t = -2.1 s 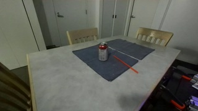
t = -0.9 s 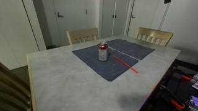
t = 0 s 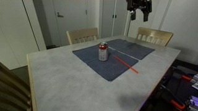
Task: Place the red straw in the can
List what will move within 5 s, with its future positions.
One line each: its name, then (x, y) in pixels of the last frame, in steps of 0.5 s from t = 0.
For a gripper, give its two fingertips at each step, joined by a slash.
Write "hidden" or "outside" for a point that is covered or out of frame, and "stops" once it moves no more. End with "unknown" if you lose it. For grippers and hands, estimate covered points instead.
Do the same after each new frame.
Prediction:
gripper: (145, 21)/(134, 20) (142, 24)/(132, 23) (136, 31)/(124, 31) (135, 42)/(123, 43) (135, 48)/(125, 50) (134, 47)/(124, 49) (132, 44)/(124, 46) (126, 48)/(118, 49) (124, 51)/(115, 52) (123, 50)/(114, 51) (122, 51)/(112, 52)

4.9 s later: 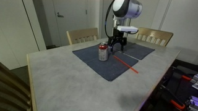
gripper: (121, 51)/(112, 51) (124, 54)/(114, 55) (123, 54)/(113, 55) (120, 55)/(110, 56) (117, 55)/(110, 56) (118, 55)/(109, 56) (118, 56)/(109, 56) (120, 56)/(110, 56) (122, 58)/(112, 59) (126, 60)/(115, 62) (127, 61)/(116, 63)

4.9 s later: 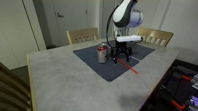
gripper: (127, 61)/(116, 63) (126, 61)/(116, 63) (125, 59)/(115, 60) (124, 54)/(113, 55) (123, 53)/(113, 54) (123, 54)/(113, 54) (122, 55)/(112, 56) (121, 56)/(111, 57) (119, 56)/(111, 56) (118, 57)/(112, 57) (117, 57)/(113, 57)

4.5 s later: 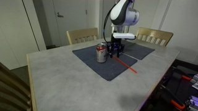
red straw: (125, 64) (123, 65) (122, 65) (121, 65) (121, 65) (122, 65) (123, 63) (123, 61) (124, 59) (124, 57) (125, 54)
gripper: (118, 57)/(112, 57) (117, 57)/(113, 57) (115, 57)/(114, 57) (116, 57)/(115, 57) (116, 57)/(115, 57) (118, 57)/(117, 57) (120, 54)/(119, 54) (119, 50)/(118, 50) (119, 49)/(118, 49) (119, 47)/(118, 48) (123, 42)/(122, 43)

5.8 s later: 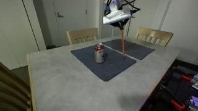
red straw: (123, 42) (120, 35) (116, 30) (114, 26) (113, 24) (107, 20) (99, 23) (94, 25) (93, 26) (93, 25) (94, 24)
gripper: (122, 29)/(121, 29) (118, 21)/(117, 21) (113, 15)/(112, 16) (112, 12)/(111, 12) (112, 11)/(111, 11) (105, 6)/(104, 6) (95, 9)/(94, 9) (91, 11)/(90, 12) (86, 12)/(85, 12) (89, 10)/(88, 11) (89, 10)/(88, 10)

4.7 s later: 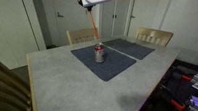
red straw: (94, 25) (94, 24) (98, 18) (99, 21) (99, 22) (99, 23) (98, 23) (98, 27) (98, 29) (99, 31) (99, 31)
gripper: (89, 10)/(88, 10) (89, 9)/(87, 9) (92, 0)/(90, 1) (95, 3)/(94, 3) (96, 4)/(94, 4) (96, 5)/(95, 5) (96, 6)/(95, 6) (96, 9)/(95, 9) (96, 13)/(95, 13) (97, 15)/(95, 15) (98, 15)/(96, 15)

